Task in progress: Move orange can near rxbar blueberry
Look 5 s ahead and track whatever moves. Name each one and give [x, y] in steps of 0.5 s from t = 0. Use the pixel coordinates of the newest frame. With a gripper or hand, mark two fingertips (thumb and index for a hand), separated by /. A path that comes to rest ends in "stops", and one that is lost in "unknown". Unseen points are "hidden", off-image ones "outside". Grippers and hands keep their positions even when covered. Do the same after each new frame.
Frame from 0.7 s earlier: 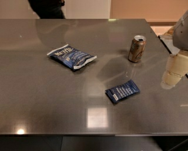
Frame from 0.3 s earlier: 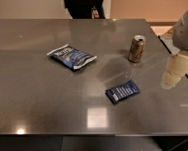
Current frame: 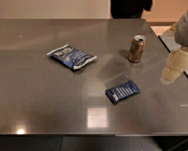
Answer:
orange can: [137, 49] [137, 49] [137, 49] [137, 49] [137, 49] [137, 49] [137, 49] [137, 48] [136, 49] [134, 51] [131, 58]
robot gripper: [165, 82]/[163, 34] [161, 72]/[164, 31] [156, 64]/[164, 28] [151, 59]/[162, 28] [146, 57]/[158, 29] [141, 55]/[153, 31] [138, 54]/[150, 32] [135, 51]/[142, 37] [134, 49]/[138, 40] [133, 52]/[137, 42] [130, 59]/[134, 46]

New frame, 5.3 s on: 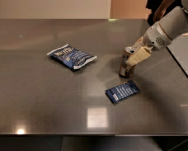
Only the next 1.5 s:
orange can: [128, 62] [126, 64] [123, 66] [121, 67]
robot gripper: [128, 63]/[131, 49] [125, 66]/[128, 50] [123, 68]/[125, 52] [121, 70]/[123, 53]
human hand: [154, 22]/[156, 25] [101, 20]/[103, 22] [48, 17]/[50, 20] [13, 16]/[14, 18]

